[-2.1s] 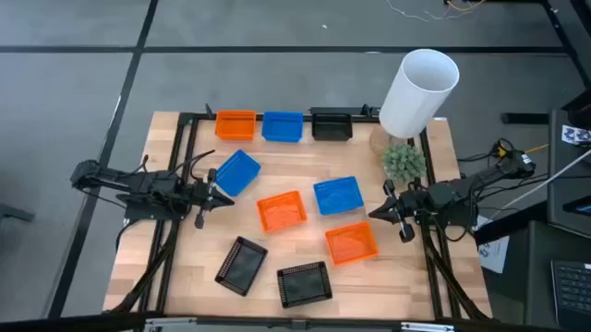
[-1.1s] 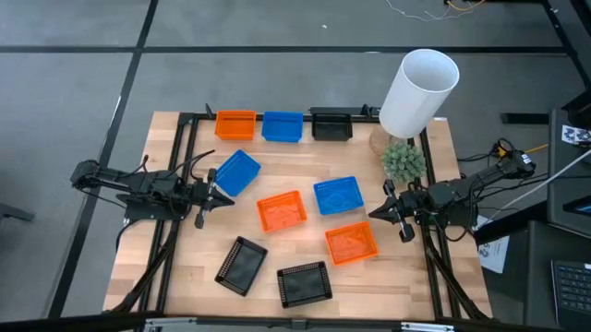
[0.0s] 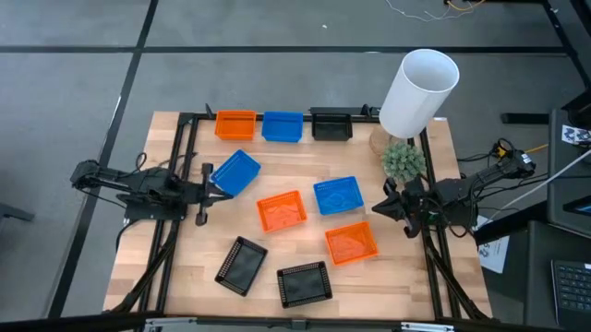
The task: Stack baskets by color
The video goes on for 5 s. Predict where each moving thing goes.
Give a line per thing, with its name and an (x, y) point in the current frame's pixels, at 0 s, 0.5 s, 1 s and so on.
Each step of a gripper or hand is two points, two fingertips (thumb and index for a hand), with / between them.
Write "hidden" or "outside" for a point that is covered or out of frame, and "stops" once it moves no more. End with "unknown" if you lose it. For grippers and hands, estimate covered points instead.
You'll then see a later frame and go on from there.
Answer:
blue plastic basket: (235, 172) (235, 172) (235, 172) (235, 172) (235, 172) (235, 172) (235, 172) (235, 172) (237, 176) (252, 160) (273, 111)
robot's left gripper: (232, 198)/(232, 198) (215, 198)/(215, 198) (211, 207)/(211, 207) (235, 187)/(235, 187) (227, 166)/(227, 166) (237, 155)/(239, 158) (231, 153)/(235, 156) (230, 158)/(234, 162) (230, 167)/(233, 170) (246, 157)/(246, 157) (279, 79)/(279, 79)
robot's right gripper: (373, 209)/(373, 208) (388, 210)/(387, 209) (355, 207)/(354, 206) (349, 200)/(349, 199) (351, 188)/(351, 187) (350, 192)/(351, 191) (348, 197)/(348, 196) stops

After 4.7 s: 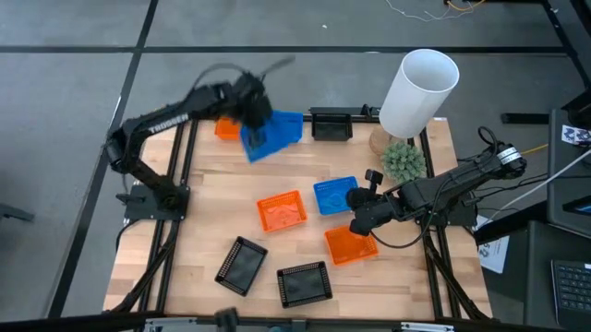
blue plastic basket: (266, 139) (277, 92) (277, 115) (279, 117) (280, 120) stops
human hand: outside (220, 286)/(224, 271) (236, 284)/(242, 269) (242, 285)/(248, 268) (247, 285)/(254, 267) (253, 286)/(260, 266) (250, 301)/(255, 279) (246, 315)/(250, 292) (246, 318)/(250, 296) stops
robot's left gripper: (267, 119)/(267, 119) (280, 81)/(280, 81) (281, 107)/(281, 107) (285, 109)/(285, 109) (285, 109)/(285, 110) (284, 105)/(283, 110) (285, 99)/(284, 104) (276, 92)/(276, 92) (259, 114)/(259, 114) (276, 99)/(276, 99) (288, 103)/(288, 103)

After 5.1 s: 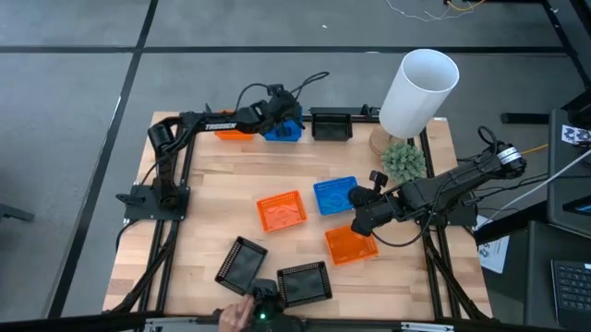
blue plastic basket: (283, 123) (283, 130) (282, 135) (282, 137) (282, 139) (282, 139) (282, 139) (283, 136) (285, 127) (284, 143) (283, 144)
blue plastic basket: (282, 126) (282, 135) (282, 141) (282, 142) stops
human hand: (248, 317)/(252, 297) (244, 313)/(249, 293) (242, 313)/(248, 292) (243, 318)/(249, 297) (244, 323)/(250, 302) (248, 321)/(255, 299) (251, 320)/(258, 298) (249, 323)/(256, 305) (244, 325)/(252, 308) (243, 327)/(252, 312) (248, 330)/(246, 323)
robot's left gripper: (287, 102)/(287, 102) (280, 104)/(280, 104) (284, 100)/(284, 100) (285, 100)/(286, 104) (284, 113)/(284, 123) (285, 118)/(284, 127) (287, 119)/(287, 128) (285, 119)/(285, 119) (285, 115)/(285, 115) (285, 120)/(285, 120) (279, 127)/(279, 128)

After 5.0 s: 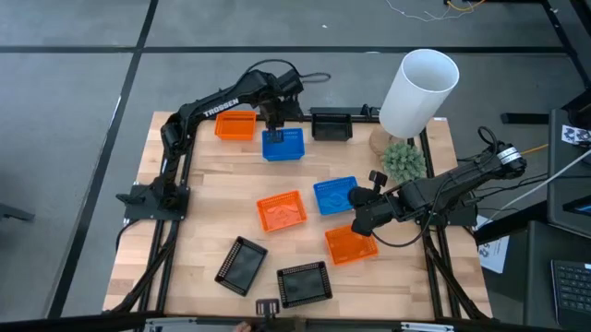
blue plastic basket: (338, 196) (338, 196) (338, 196) (338, 196) (338, 196) (338, 196) (338, 196) (336, 192) (329, 183) (299, 117) (276, 89)
robot's left gripper: (279, 127)/(279, 128) (258, 160)/(258, 162) (234, 182)/(234, 183) (244, 179)/(243, 181) (241, 179)/(241, 180) stops
robot's right gripper: (353, 201)/(353, 200) (351, 198)/(351, 197) (324, 197)/(324, 196) (328, 201)/(328, 200) (331, 203)/(331, 200) (338, 220)/(337, 212) (342, 213)/(342, 205) (344, 214)/(343, 206) (328, 199)/(328, 199) (289, 138)/(289, 138) (270, 112)/(270, 112)

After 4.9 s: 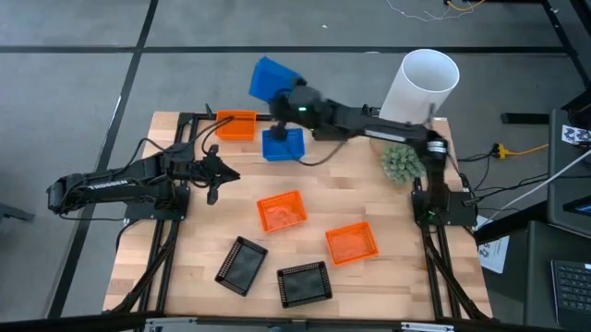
blue plastic basket: (275, 82) (281, 117) (284, 135) (283, 139) stops
robot's right gripper: (268, 103)/(268, 102) (277, 142)/(277, 142) (282, 147)/(282, 147) (280, 154)/(280, 152) (281, 150)/(282, 145) (282, 148)/(282, 143) (284, 153)/(284, 149) (287, 153)/(287, 144) (292, 174)/(292, 165) (319, 209)/(319, 199) (334, 230)/(333, 219)

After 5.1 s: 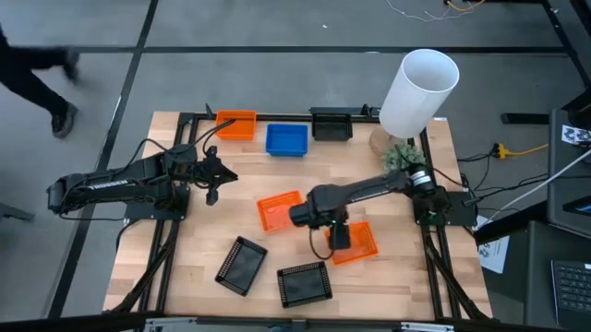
orange plastic basket: (351, 243) (351, 243) (341, 225) (286, 195) (283, 197) (285, 204) (284, 207) (282, 209) (281, 209) (280, 203) (279, 196)
orange plastic basket: (282, 211) (282, 211) (282, 211) (282, 211) (282, 211) (282, 211) (282, 211) (282, 211) (281, 210) (280, 205) (279, 198)
robot's right gripper: (345, 230)/(344, 220) (355, 231)/(354, 222) (342, 208)/(342, 207) (281, 174)/(281, 174) (286, 186)/(286, 186) (289, 195)/(288, 194) (289, 197)/(288, 194) (289, 194)/(287, 185) (276, 204)/(274, 195) (279, 199)/(277, 191) (280, 191)/(278, 183)

